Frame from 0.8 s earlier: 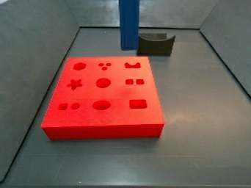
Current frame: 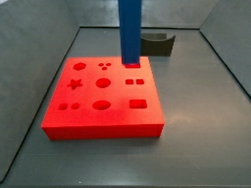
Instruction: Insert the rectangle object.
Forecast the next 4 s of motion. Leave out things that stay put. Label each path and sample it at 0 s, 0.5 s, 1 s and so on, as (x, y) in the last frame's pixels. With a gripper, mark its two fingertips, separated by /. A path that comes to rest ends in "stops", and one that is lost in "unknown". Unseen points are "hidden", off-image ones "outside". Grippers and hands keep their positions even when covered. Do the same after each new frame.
blue rectangular peg: (130, 24) (149, 42) (156, 55) (152, 66) (149, 72) (148, 73) (142, 72) (138, 76) (138, 89)
robot gripper: outside (144, 26)/(175, 23) (145, 34)/(176, 32) (141, 48)/(171, 47) (139, 54)/(167, 54) (138, 55)/(166, 55) (131, 54)/(158, 54) (127, 59)/(154, 59) (128, 72)/(154, 73)

